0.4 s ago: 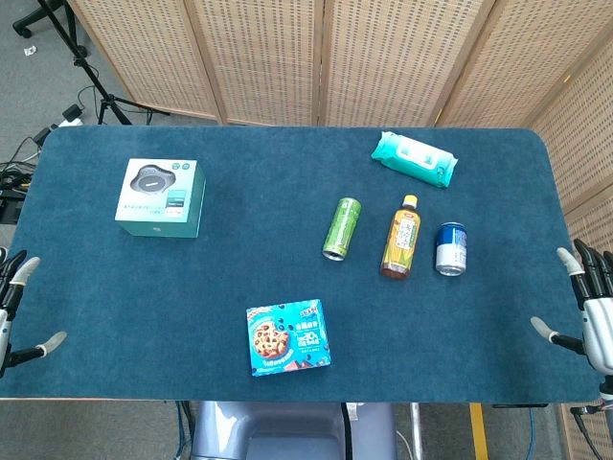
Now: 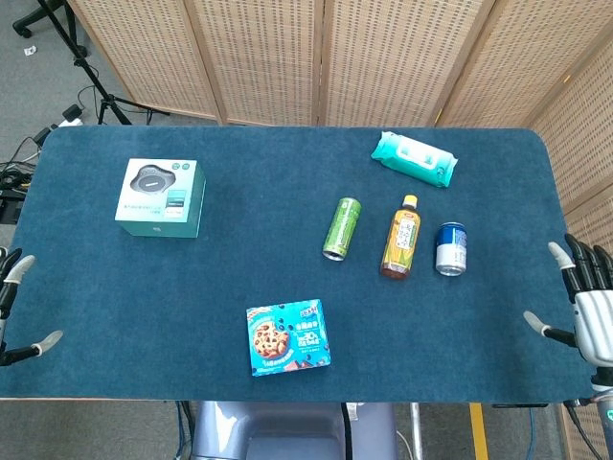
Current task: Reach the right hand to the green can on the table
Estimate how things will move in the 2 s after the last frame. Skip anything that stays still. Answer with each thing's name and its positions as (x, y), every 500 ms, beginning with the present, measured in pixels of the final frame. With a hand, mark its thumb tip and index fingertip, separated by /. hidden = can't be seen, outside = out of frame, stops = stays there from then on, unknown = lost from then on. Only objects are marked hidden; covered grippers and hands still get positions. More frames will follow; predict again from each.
left robot hand: (60, 333)/(33, 258) (66, 321)/(40, 246) (71, 310)/(44, 238) stops
right robot hand: (527, 314)/(552, 245) (494, 248)/(472, 205) (410, 238)/(382, 196) (370, 250)/(349, 216) (347, 257)/(329, 227)

